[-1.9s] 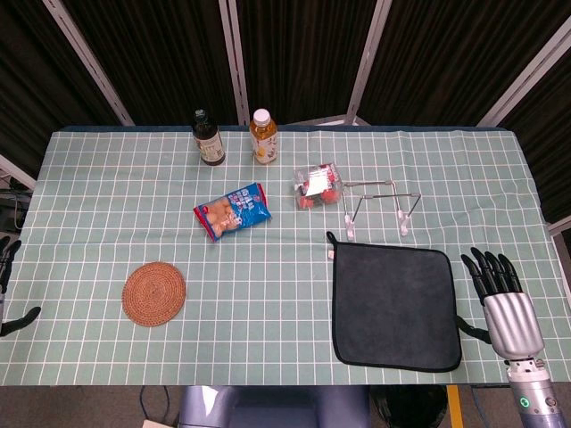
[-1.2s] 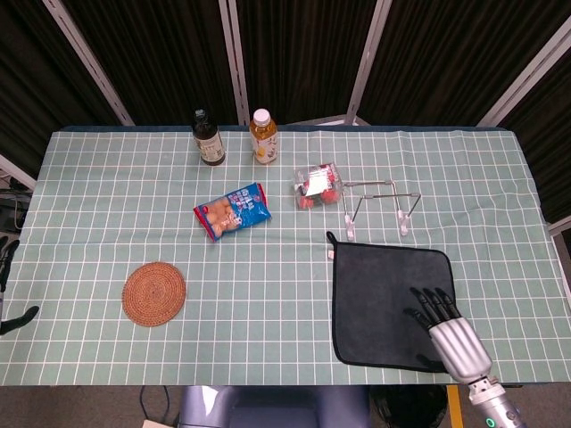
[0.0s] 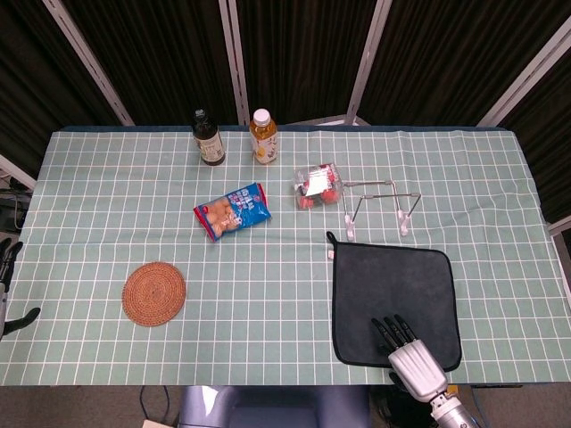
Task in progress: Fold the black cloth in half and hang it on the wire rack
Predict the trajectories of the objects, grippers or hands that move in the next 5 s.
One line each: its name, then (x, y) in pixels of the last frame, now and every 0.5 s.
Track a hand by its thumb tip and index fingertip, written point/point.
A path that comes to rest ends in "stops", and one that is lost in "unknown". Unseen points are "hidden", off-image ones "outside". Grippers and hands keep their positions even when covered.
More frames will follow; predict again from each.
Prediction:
black cloth with blue underside: (394, 306) (394, 306) (394, 306) (395, 305) (394, 303) (393, 295) (393, 284) (393, 276) (393, 274) stops
right robot hand: (390, 372)/(378, 347) (391, 364)/(380, 343) (389, 357)/(381, 343) (388, 352)/(381, 342) (386, 345)/(380, 335) (386, 323)/(381, 312) (390, 284)/(387, 273) (389, 257)/(387, 247) (388, 249)/(386, 240) (392, 246)/(390, 236) (393, 246)/(388, 229)

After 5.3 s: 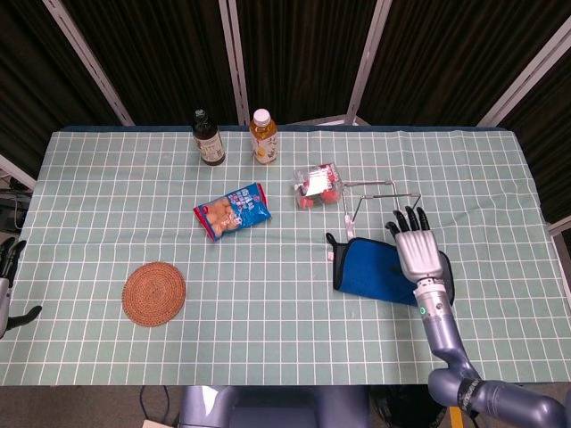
right robot hand: (394, 245)/(387, 225) (422, 295)/(410, 257) (424, 323)/(413, 288) (410, 328)/(406, 295) (402, 320)/(402, 291) (403, 309)/(403, 291) (418, 287)/(414, 273) (427, 254)/(427, 244) (441, 248)/(441, 238) (443, 243)/(444, 234) (403, 268)/(391, 230)

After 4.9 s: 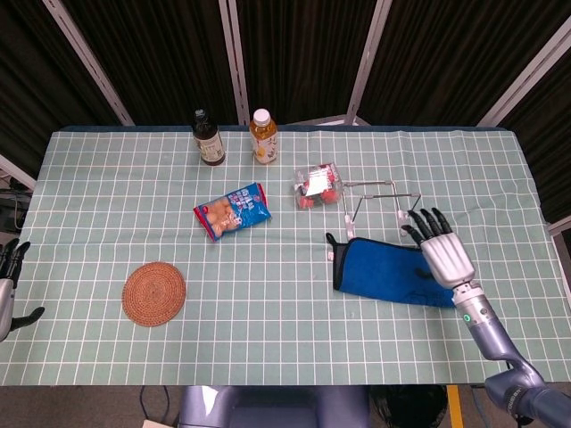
black cloth with blue underside: (398, 274) (398, 274) (398, 274) (398, 274) (398, 273) (394, 273) (385, 273) (372, 260) (376, 241) (385, 226) (379, 214)
left robot hand: (43, 309)/(29, 243) (40, 309)/(26, 242) (41, 307)/(27, 241) (41, 306)/(27, 240) (42, 306)/(27, 240) (42, 306)/(27, 240) (42, 306)/(27, 240) (40, 307)/(23, 241) (39, 308)/(21, 241) stops
right robot hand: (416, 271)/(402, 226) (353, 254)/(347, 245) (335, 268)/(329, 259) (335, 270)/(328, 264) (337, 272)/(331, 266) (336, 272)/(332, 262) (333, 270)/(331, 256) (353, 239)/(355, 226) (385, 222)/(388, 208) (396, 202)/(403, 187) (387, 180)/(394, 165)

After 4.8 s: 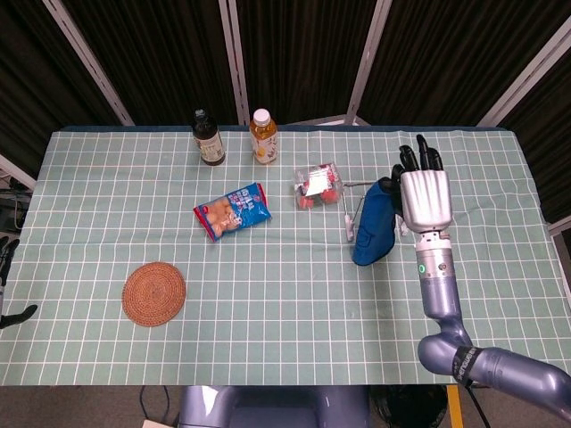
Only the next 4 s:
black cloth with blue underside: (379, 218) (379, 208) (377, 200) (376, 194) (375, 193) (375, 197) (377, 214) stops
right robot hand: (387, 187)/(393, 173) (387, 169)/(395, 154) (385, 155)/(391, 140) (378, 147)/(383, 130) (368, 144)/(368, 128) (369, 151)/(368, 133) (382, 161)/(372, 111) (396, 172)/(393, 114) (457, 253)/(473, 186)

